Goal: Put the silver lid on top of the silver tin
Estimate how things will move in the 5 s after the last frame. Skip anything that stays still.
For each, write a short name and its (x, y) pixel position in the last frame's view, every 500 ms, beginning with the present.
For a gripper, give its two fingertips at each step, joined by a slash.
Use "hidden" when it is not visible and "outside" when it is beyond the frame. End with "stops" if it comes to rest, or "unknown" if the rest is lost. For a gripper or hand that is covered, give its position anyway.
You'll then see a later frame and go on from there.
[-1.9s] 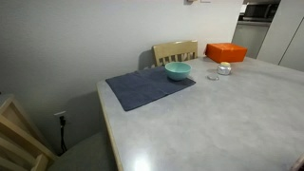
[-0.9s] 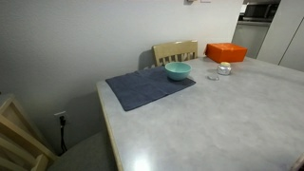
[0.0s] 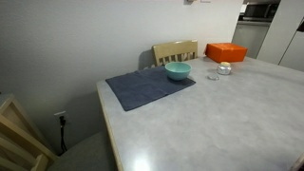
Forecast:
gripper: (300, 30)/outside (293, 37)/(301, 39) (279, 45)/(287, 48) (253, 50)/(258, 54) (245, 53)/(247, 57) (240, 51)/(241, 55) (239, 54)/(237, 56) (231, 64)/(227, 67) (222, 67)/(217, 71) (217, 72)/(211, 76) (216, 73)/(210, 79)

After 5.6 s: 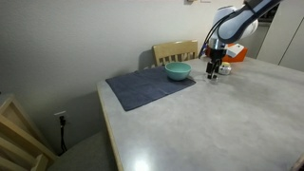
silver lid: (213, 77) (213, 77) (213, 77) (213, 77) (214, 77) (215, 69) (217, 56) (223, 53) (230, 50) (233, 50) (233, 54)
gripper: (216, 73)/(210, 79) (217, 73)/(211, 79) (218, 75)/(212, 81) (216, 76)/(212, 80) (217, 77)/(213, 80) (216, 70)/(212, 75) (220, 55)/(216, 59) (230, 44)/(226, 46) (236, 46)/(232, 47) (236, 51)/(232, 52) (237, 54)/(232, 56)

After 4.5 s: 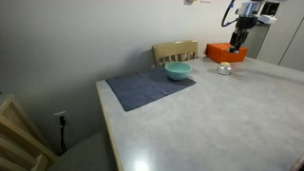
silver lid: (233, 51) (233, 54) (231, 58) (227, 61) (227, 61) (227, 61) (226, 61) (225, 62) (224, 63) (222, 63) (221, 64)
gripper: (236, 51)/(232, 52) (237, 55)/(232, 56) (234, 59)/(229, 60) (231, 61)/(226, 63) (231, 59)/(226, 61) (232, 59)/(227, 60) (230, 61)/(225, 63) (228, 62)/(223, 64) (227, 63)/(222, 65) (226, 63)/(221, 65) (224, 63)/(219, 65)

